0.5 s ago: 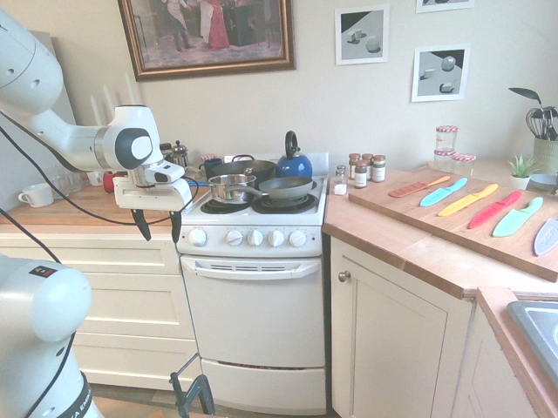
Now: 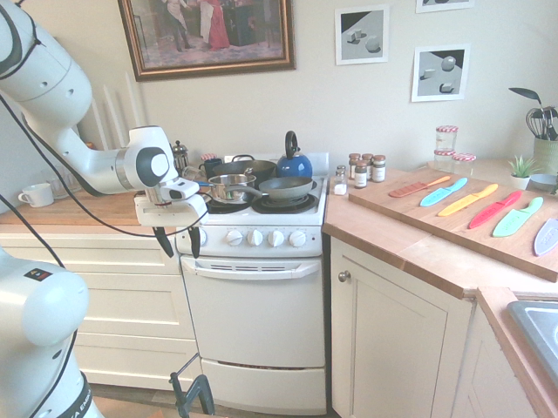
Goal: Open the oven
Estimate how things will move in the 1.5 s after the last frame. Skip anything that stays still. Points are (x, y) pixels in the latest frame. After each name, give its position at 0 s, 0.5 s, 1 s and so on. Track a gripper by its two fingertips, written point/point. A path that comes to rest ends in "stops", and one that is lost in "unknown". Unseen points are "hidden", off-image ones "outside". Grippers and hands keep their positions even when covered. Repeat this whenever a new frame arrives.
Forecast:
robot gripper: (171, 257)/(196, 258) (204, 270)/(227, 273) (213, 269)/(235, 272) (227, 275)/(250, 276)

